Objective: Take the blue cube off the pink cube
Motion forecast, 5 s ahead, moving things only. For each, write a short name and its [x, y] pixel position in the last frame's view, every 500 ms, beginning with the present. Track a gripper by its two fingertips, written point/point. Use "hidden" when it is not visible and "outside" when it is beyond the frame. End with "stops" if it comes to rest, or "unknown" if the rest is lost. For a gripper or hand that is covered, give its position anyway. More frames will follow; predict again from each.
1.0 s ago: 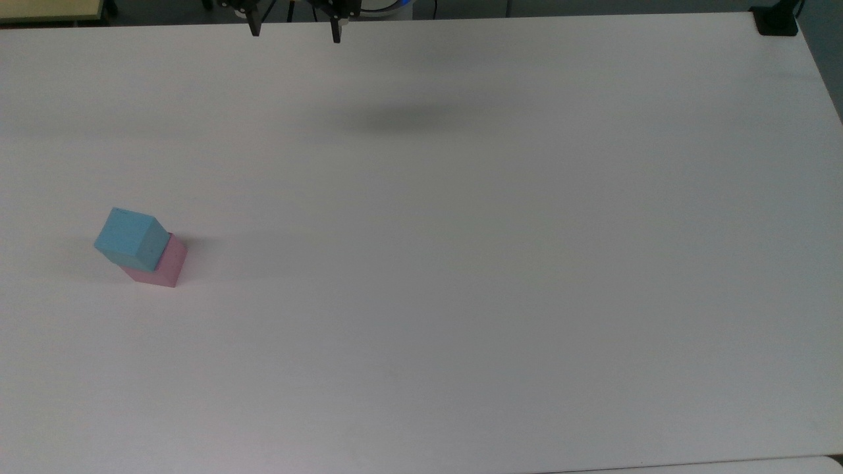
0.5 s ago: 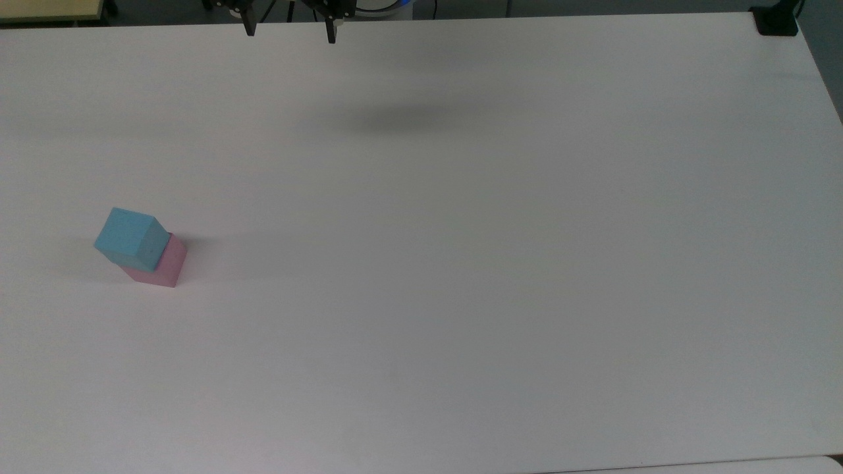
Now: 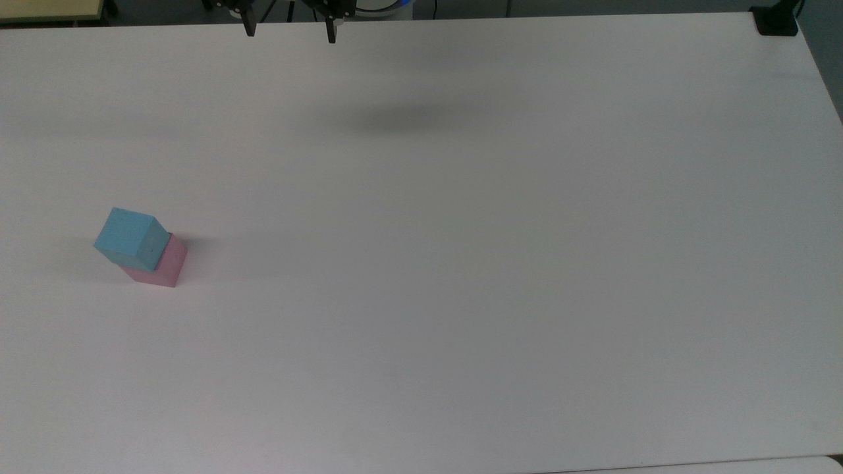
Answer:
blue cube: [132, 240] [132, 240] [132, 240] [132, 240] [132, 240] [137, 241] [234, 244] [436, 239] [520, 232] [526, 223] [524, 221]
black robot gripper: [250, 36]/[332, 42] [190, 102]/[268, 117] [104, 182]/[176, 205] [85, 213]/[148, 232] [89, 225]/[155, 248] [102, 230]/[156, 251] [206, 237]/[255, 250] [411, 242]/[461, 241] [499, 234]/[544, 229] [508, 228]/[551, 219] [487, 210]/[547, 208]

